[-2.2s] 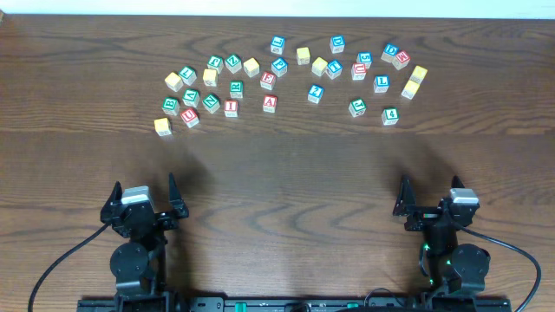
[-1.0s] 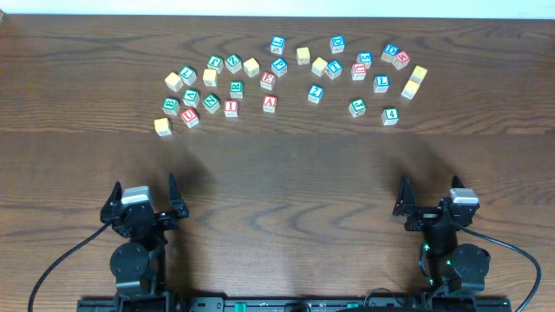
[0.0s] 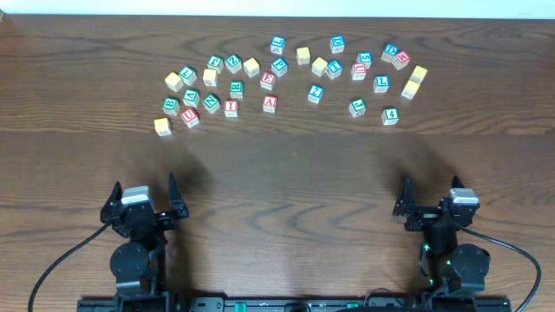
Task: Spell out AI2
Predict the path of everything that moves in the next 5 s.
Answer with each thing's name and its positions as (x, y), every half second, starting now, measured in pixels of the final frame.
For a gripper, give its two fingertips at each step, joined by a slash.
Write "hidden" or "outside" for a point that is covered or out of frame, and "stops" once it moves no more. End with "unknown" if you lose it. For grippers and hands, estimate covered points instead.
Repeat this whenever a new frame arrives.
left gripper: (117, 181)/(172, 172) (117, 181)/(172, 172) (118, 181)/(172, 173) (121, 181)/(174, 174) (122, 156)/(178, 150) (143, 107)/(183, 99) (171, 72)/(190, 75) (192, 47)/(198, 74) (179, 45)/(183, 77) (155, 50)/(161, 82) (129, 56)/(137, 89)
right gripper: (404, 175)/(456, 176) (404, 175)/(456, 176) (403, 175)/(455, 176) (398, 176)/(450, 173) (402, 152)/(457, 145) (398, 90)/(448, 83) (355, 55)/(398, 49) (291, 50)/(329, 40) (278, 55)/(313, 49) (269, 70)/(303, 65) (256, 88)/(288, 85)

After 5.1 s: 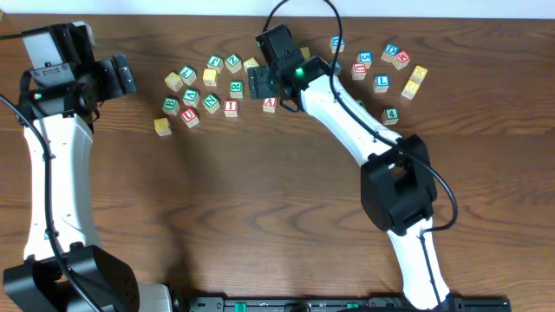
red letter A block: (270, 104) (270, 104) (271, 105) (274, 108) hidden hidden (277, 120) (267, 131) (258, 142) hidden hidden
right gripper: (253, 92)/(284, 88) (258, 100)/(283, 98) (260, 105)/(282, 103) (263, 107)/(283, 105) (266, 111)/(284, 107) (268, 113)/(284, 109) (269, 119)/(284, 116) (259, 131)/(275, 130) (249, 142)/(265, 141) stops

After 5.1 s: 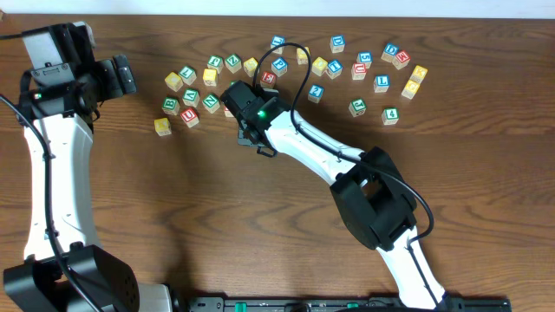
red letter I block: (231, 108) (231, 108) (231, 108) hidden hidden hidden hidden hidden hidden (295, 136) (290, 139)
right gripper: (246, 141)/(267, 141) (245, 137)/(267, 136) (244, 133)/(266, 132) (235, 124)/(256, 122) (226, 116)/(247, 113) (225, 113)/(244, 110) (228, 114)/(246, 111) (231, 114)/(247, 111) (265, 107)/(281, 105) (287, 136)/(303, 133) (282, 138)/(297, 139)

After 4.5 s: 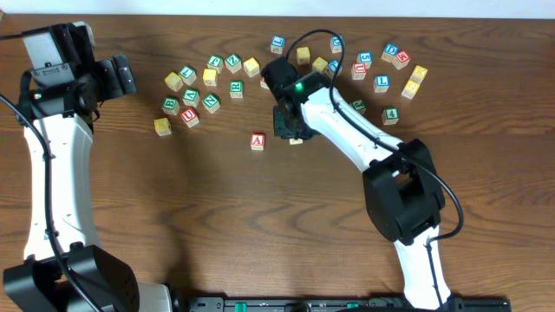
red letter I block: (295, 136) (290, 139) (288, 142) (287, 144) (287, 144) (285, 144) (280, 143) stops
right gripper: (287, 136)/(303, 133) (282, 138)/(297, 139) (279, 140)/(297, 142) (281, 142)/(299, 143) (287, 143)/(300, 144) (290, 144)/(299, 145) (284, 145)/(294, 145) (279, 143)/(289, 144) (263, 141)/(272, 141) (246, 139)/(255, 138) (235, 138)/(243, 136)

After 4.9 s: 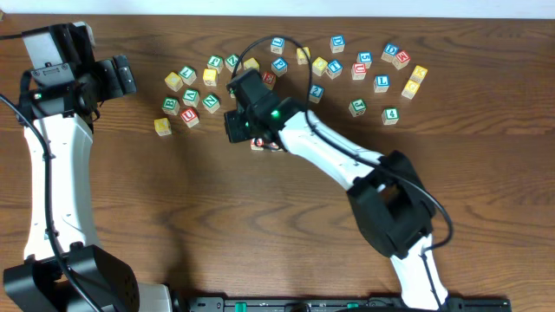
red letter A block: (258, 141) (258, 142) (265, 144) (270, 143) (274, 142) stops
red letter I block: (278, 142) (278, 142) (280, 144) (284, 143) stops
right gripper: (233, 137)/(242, 135) (240, 142)/(249, 141) (249, 141)/(258, 140) (257, 133)/(266, 132) (265, 125)/(274, 123) (280, 123)/(288, 122) (294, 131)/(303, 129) (292, 136)/(301, 134) (295, 138)/(304, 136) (301, 140)/(310, 139) (297, 144)/(306, 144)

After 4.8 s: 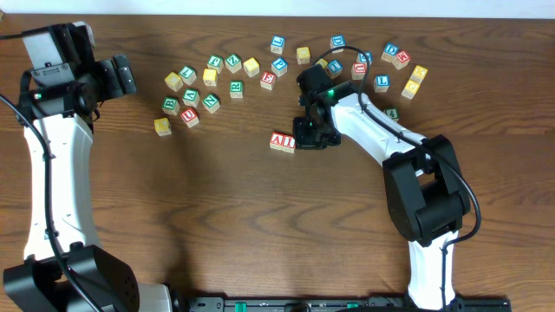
right gripper: (299, 145)/(308, 145) (294, 143)/(303, 143) (290, 140)/(298, 140) (285, 132)/(294, 131) (277, 126)/(286, 125) (266, 133)/(275, 132) (284, 136)/(292, 134) (289, 150)/(298, 148) (280, 152)/(289, 150) (277, 150)/(286, 149) (276, 149)/(285, 148)

